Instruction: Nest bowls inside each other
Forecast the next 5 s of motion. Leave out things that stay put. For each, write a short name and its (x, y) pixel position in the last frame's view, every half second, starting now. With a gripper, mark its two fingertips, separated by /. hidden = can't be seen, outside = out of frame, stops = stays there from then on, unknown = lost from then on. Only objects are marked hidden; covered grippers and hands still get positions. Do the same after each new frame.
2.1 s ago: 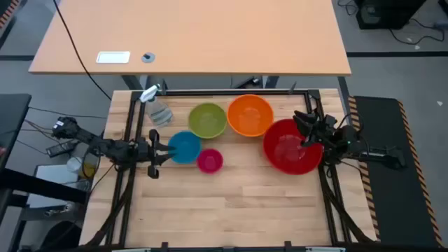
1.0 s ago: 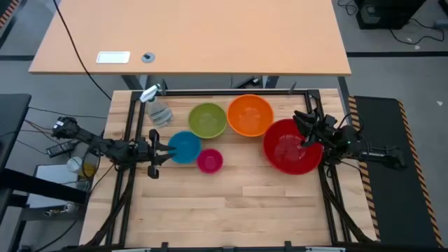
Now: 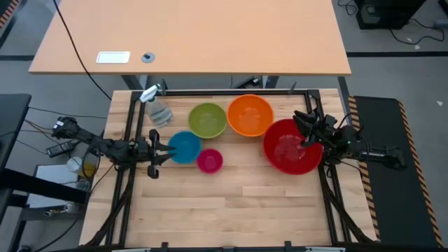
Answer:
orange bowl: (250, 115) (250, 115) (250, 115) (250, 115) (250, 115) (249, 114) (248, 111) (248, 111) (247, 110) (254, 96) (274, 108)
robot's left gripper: (176, 149)/(176, 154) (174, 147)/(174, 152) (172, 136)/(172, 140) (177, 123)/(180, 131) (178, 123)/(182, 131) (181, 126)/(183, 135) stops
robot's right gripper: (294, 114)/(295, 111) (301, 110)/(302, 107) (309, 99)/(310, 97) (272, 94)/(276, 91) (260, 95)/(263, 91) (277, 134)/(280, 129) (274, 138)/(276, 133) (250, 134)/(251, 129) (251, 133)/(252, 127) (253, 124)/(253, 123) (263, 137)/(264, 136)

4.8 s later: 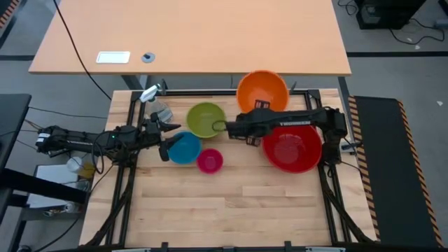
red bowl: (292, 145) (291, 145) (290, 146) (287, 150) stops
orange bowl: (262, 93) (292, 130) (289, 145) (287, 149) stops
green bowl: (206, 120) (206, 120) (206, 120) (206, 120) (206, 119) (207, 119) (214, 112) (237, 105) (265, 120) (286, 141) (287, 147)
robot's right gripper: (258, 120)/(258, 120) (281, 152)/(282, 152) (275, 165)/(276, 162) (264, 164)/(268, 155) (227, 142)/(229, 133) (216, 138)/(215, 131) (218, 130)/(218, 130) (232, 120)/(232, 120) (260, 140)/(260, 139) (277, 161)/(277, 160) (276, 166)/(277, 164)

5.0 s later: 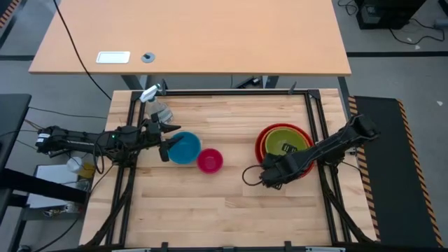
blue bowl: (184, 147) (184, 147) (184, 147) (184, 147) (184, 147) (185, 144) (196, 133) (231, 122) (262, 142) (282, 153) (282, 153)
robot's left gripper: (181, 127)/(183, 136) (181, 127)/(183, 136) (181, 128)/(183, 137) (171, 133)/(174, 141) (174, 145)/(175, 153) (177, 143)/(178, 152) (175, 134)/(178, 142) (174, 125)/(178, 133) (192, 134)/(194, 143) stops
robot's right gripper: (276, 166)/(277, 164) (271, 168)/(274, 161) (236, 160)/(238, 151) (193, 167)/(192, 158) (186, 169)/(184, 161) (191, 162)/(190, 159) (190, 145)/(190, 145) (231, 134)/(231, 133) (265, 151)/(266, 150) (272, 161)/(272, 160) (268, 164)/(273, 156)

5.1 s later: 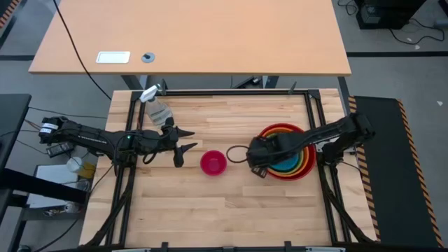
small pink bowl: (214, 162) (214, 162) (220, 156) (237, 141) (263, 144) (278, 152) stops
robot's left gripper: (194, 133)/(197, 143) (193, 133)/(196, 142) (193, 133)/(196, 142) (193, 134)/(195, 143) (193, 134)/(195, 143) (193, 134)/(195, 143) (193, 134)/(195, 144) (191, 137)/(193, 147) (186, 142)/(187, 151) (175, 139)/(176, 148) (175, 150)/(175, 159)
robot's right gripper: (260, 160)/(265, 151) (221, 176)/(222, 167) (219, 176)/(218, 171) (225, 159)/(225, 159) (263, 151)/(263, 150) (272, 162)/(273, 161) (268, 159)/(271, 154) (256, 140)/(258, 135) (262, 138)/(263, 133) (274, 131)/(275, 127) (279, 131)/(280, 127)

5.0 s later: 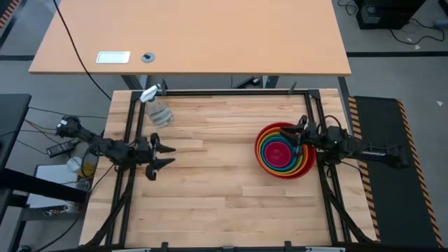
robot's left gripper: (175, 150)/(175, 159) (174, 152)/(174, 162) (175, 155)/(174, 165) (175, 153)/(175, 162) (175, 153)/(175, 162) (176, 154)/(176, 164) (176, 162)/(174, 172) stops

